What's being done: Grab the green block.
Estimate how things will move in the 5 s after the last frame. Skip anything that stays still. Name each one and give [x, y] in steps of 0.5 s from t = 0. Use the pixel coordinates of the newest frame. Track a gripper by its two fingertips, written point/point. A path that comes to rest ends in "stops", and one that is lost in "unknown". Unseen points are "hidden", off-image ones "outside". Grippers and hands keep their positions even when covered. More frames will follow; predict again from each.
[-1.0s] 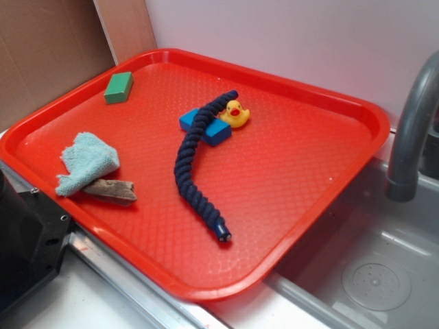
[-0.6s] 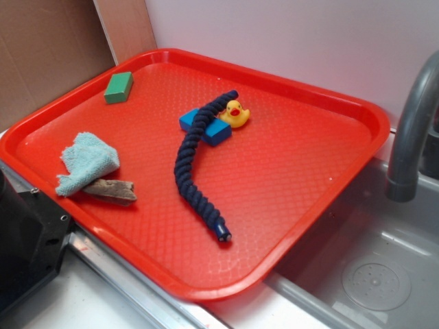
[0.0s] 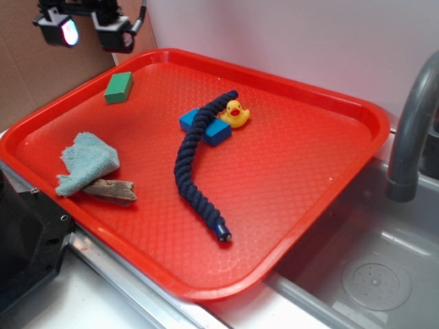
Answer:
green block: [119, 88] [119, 88] [119, 88] [128, 80] hidden hidden [130, 76] [130, 76] [130, 76] [131, 76] [134, 75]
robot's right gripper: [76, 44]/[122, 48] [102, 75]/[142, 76] [101, 89]/[142, 85] [115, 93]/[153, 90] [119, 84]/[138, 83] [92, 23]/[104, 25] [84, 19]/[110, 19] [109, 55]/[154, 44] [104, 74]/[147, 62] [131, 89]/[170, 78] [130, 64]/[149, 60]

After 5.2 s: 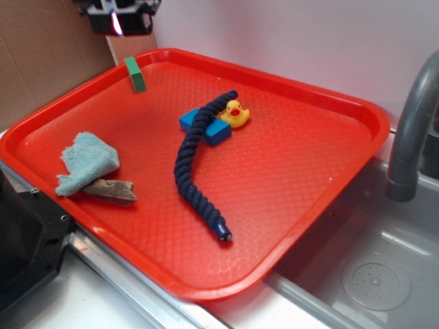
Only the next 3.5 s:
green block: [135, 75] [135, 75] [135, 75] [135, 75] [136, 75] [138, 74] [130, 47] [121, 1]
robot's right gripper: [126, 37]/[140, 36] [108, 8]/[121, 9] [105, 28]/[141, 25] [104, 64]/[148, 52] [118, 86]/[158, 73] [133, 84]/[164, 76] [126, 49]/[148, 44] [115, 6]/[143, 5]

